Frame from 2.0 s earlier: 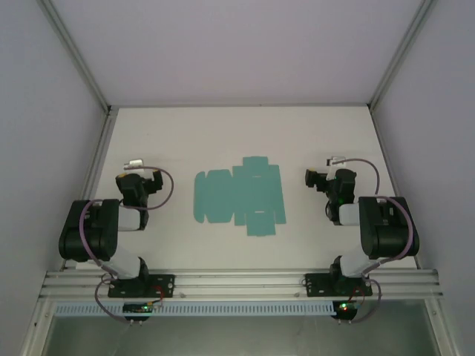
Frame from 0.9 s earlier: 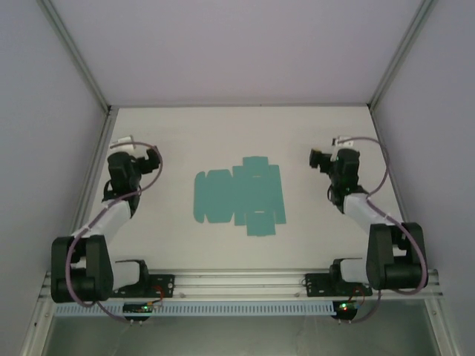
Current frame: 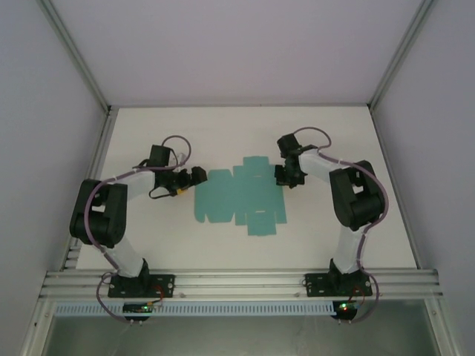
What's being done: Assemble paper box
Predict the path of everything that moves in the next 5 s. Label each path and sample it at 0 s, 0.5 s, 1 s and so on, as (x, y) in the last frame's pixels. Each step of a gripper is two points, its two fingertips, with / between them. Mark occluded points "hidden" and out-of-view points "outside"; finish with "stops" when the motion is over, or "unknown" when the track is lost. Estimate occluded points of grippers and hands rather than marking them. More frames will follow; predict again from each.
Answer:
teal paper box blank: (242, 196) (244, 194) (246, 185) (244, 183) (241, 164) (243, 146) (241, 146) (239, 163) (241, 179) (243, 184) (242, 187)
robot's left gripper: (189, 186)/(207, 178) (202, 183)/(217, 173) (223, 169)/(232, 163) (220, 171)/(222, 170) (213, 151)/(213, 151) (206, 141)/(206, 141) (204, 140)/(204, 140) (203, 148)/(207, 147) (183, 179)/(204, 172) (210, 149)/(224, 144) (228, 142)/(236, 136)
robot's right gripper: (278, 183)/(283, 184) (279, 184)/(283, 185) (279, 184)/(282, 185) (277, 182)/(283, 183) (287, 159)/(306, 161) (286, 158)/(292, 155) (287, 153)/(287, 153) (272, 160)/(272, 160) (275, 164)/(275, 163) (269, 161)/(269, 160) (267, 166)/(267, 166)

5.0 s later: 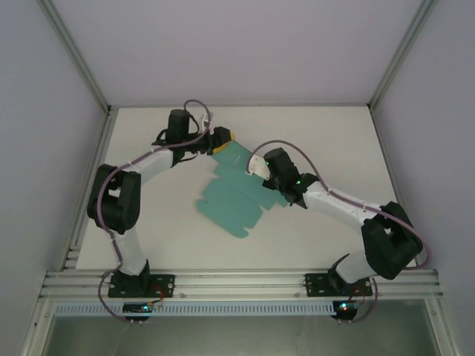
teal paper box blank: (242, 187) (247, 192) (247, 185) (236, 180) (234, 181) (241, 183) (242, 181) (242, 179) (242, 183) (241, 187) (237, 192)
robot's left gripper: (228, 142)/(236, 136) (232, 148)/(239, 146) (233, 156)/(243, 155) (235, 154)/(246, 153) (243, 152)/(254, 150) (178, 160)/(197, 156) (195, 165)/(212, 165) (215, 163)/(226, 166) (229, 171)/(232, 173) stops
robot's right gripper: (267, 166)/(267, 166) (266, 166)/(266, 166) (269, 155)/(269, 154) (263, 159)/(263, 159) (264, 162)/(264, 161) (272, 164)/(272, 163) (271, 163)/(271, 162) (269, 162)/(269, 161) (268, 163)/(268, 163) (267, 165)/(268, 165) (254, 179)/(254, 178)

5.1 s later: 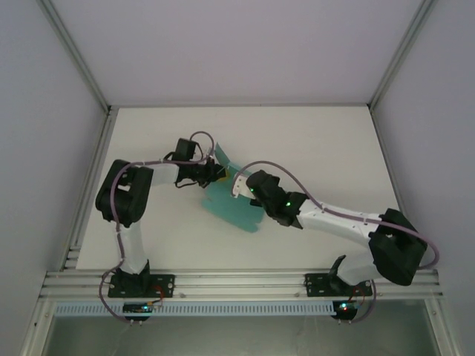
teal paper box blank: (236, 193) (243, 195) (251, 198) (250, 199) (252, 196) (252, 194) (251, 194) (256, 194) (255, 188) (256, 182) (257, 179)
robot's left gripper: (229, 176)/(230, 175) (204, 175)/(222, 168) (201, 146)/(218, 158) (218, 162)/(225, 173) (222, 165)/(222, 166) (225, 164)/(226, 164) (230, 172)/(230, 172) (229, 174)/(229, 175) (227, 172)/(231, 175) (191, 158)/(213, 163) (193, 154)/(212, 153)
robot's right gripper: (253, 180)/(253, 180) (266, 168)/(266, 167) (263, 173)/(263, 173) (260, 171)/(260, 171) (262, 169)/(262, 169) (261, 170)/(261, 169) (261, 168)/(261, 168) (275, 170)/(276, 165) (272, 162)/(272, 162) (273, 160)/(273, 157) (278, 151)/(280, 144)

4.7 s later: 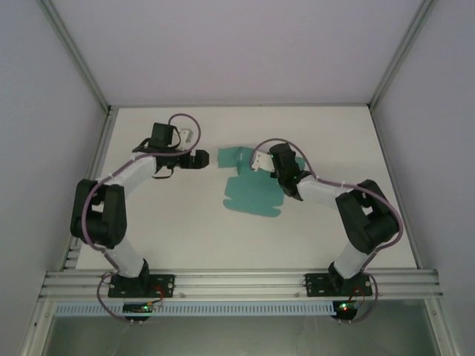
robot's left gripper: (187, 157)/(207, 158) (195, 151)/(214, 150) (220, 134)/(233, 137) (237, 148)/(239, 148) (232, 153)/(232, 153) (231, 156)/(231, 156) (230, 154)/(230, 154) (201, 149)/(218, 159) (170, 146)/(191, 143) (198, 155)/(210, 155) (216, 165)/(226, 170)
robot's right gripper: (276, 157)/(278, 150) (279, 153)/(280, 150) (286, 159)/(305, 140) (288, 157)/(310, 143) (288, 159)/(305, 143) (281, 168)/(288, 158) (283, 166)/(283, 165) (272, 161)/(272, 160) (257, 149)/(257, 149) stops

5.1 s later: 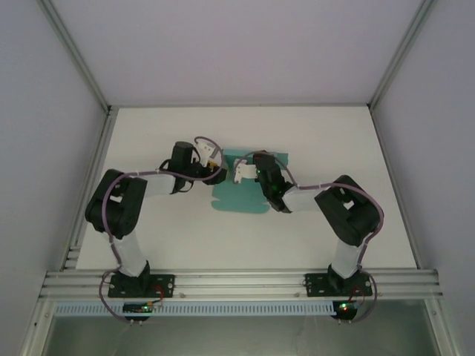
robot's left gripper: (218, 164)/(228, 169) (222, 168)/(232, 174) (226, 166)/(235, 173) (233, 163)/(233, 163) (233, 164)/(238, 166) (229, 168)/(235, 171) (232, 162)/(240, 166) (234, 160)/(237, 161) (235, 157)/(237, 157) (232, 156)/(240, 158) (234, 156)/(235, 157)
robot's right gripper: (256, 153)/(256, 152) (257, 164)/(257, 164) (258, 164)/(258, 163) (262, 161)/(262, 160) (263, 161)/(263, 160) (260, 162)/(260, 162) (262, 162)/(262, 162) (262, 161)/(262, 161) (263, 160)/(263, 159) (260, 161)/(260, 160) (257, 165)/(260, 159)

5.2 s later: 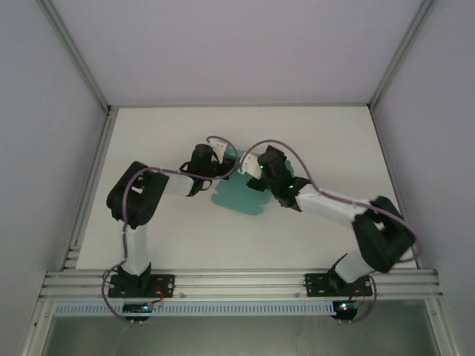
teal paper box blank: (248, 179) (247, 178) (246, 176) (244, 178) (241, 182) (238, 183) (239, 184) (239, 180) (240, 178) (240, 179) (241, 182)
robot's left gripper: (235, 159)/(236, 159) (234, 152)/(235, 152) (240, 161)/(240, 162) (237, 162)/(238, 162) (233, 170)/(234, 170) (227, 169)/(232, 170) (229, 168)/(234, 169) (235, 165)/(237, 165) (236, 160)/(237, 160) (232, 165)/(234, 165) (218, 157)/(231, 158)
robot's right gripper: (251, 174)/(264, 151) (271, 162)/(292, 146) (262, 165)/(276, 153) (263, 163)/(263, 163) (261, 172)/(262, 171) (259, 175)/(260, 174) (260, 175)/(261, 174) (260, 174)/(261, 173) (264, 170)/(264, 169) stops

